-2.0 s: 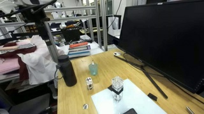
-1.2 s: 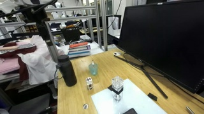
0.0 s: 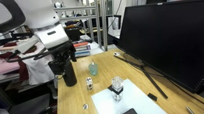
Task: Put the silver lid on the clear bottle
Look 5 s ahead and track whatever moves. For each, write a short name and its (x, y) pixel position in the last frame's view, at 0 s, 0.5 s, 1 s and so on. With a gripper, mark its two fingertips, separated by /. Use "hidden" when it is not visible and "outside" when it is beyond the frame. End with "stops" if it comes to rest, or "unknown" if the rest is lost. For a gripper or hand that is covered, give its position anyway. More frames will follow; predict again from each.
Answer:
silver lid: (85, 106) (85, 106) (85, 106) (85, 106) (85, 106) hidden hidden hidden hidden hidden (94, 77)
gripper: (67, 75)/(75, 62) (70, 78)/(78, 64) (73, 101)/(84, 87) (78, 106)/(89, 91) (77, 112)/(87, 98) (80, 113)/(90, 100) (82, 111)/(88, 103) (85, 107)/(86, 105) (85, 106)/(86, 104) (84, 94)/(85, 93) (91, 81)/(92, 79)

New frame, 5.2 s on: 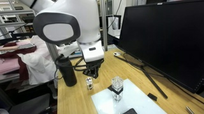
silver lid: (94, 77) (100, 74) (104, 72) (107, 71) (115, 76) (116, 75) (115, 77) (116, 78) (117, 80) (118, 81) (119, 81)
gripper: (95, 77)/(96, 76) (102, 74)/(103, 72) (101, 74)/(102, 73) (107, 70)/(108, 69) (116, 77)/(117, 76) (117, 74)/(118, 73) (116, 77)/(117, 76) (117, 81)/(118, 79) (118, 80)/(119, 78) (118, 80)/(119, 79) (119, 83)/(120, 81)

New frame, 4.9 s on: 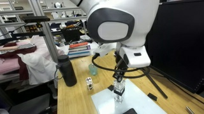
gripper: (119, 82)/(120, 80) (118, 84)/(119, 82) (119, 83)/(120, 81) (118, 83)/(119, 81) (118, 81)/(119, 80) (118, 81)/(119, 79) (118, 81)/(119, 79) (121, 82)/(121, 81) (121, 83)/(122, 81) (119, 86)/(123, 79) (121, 85)/(127, 73)

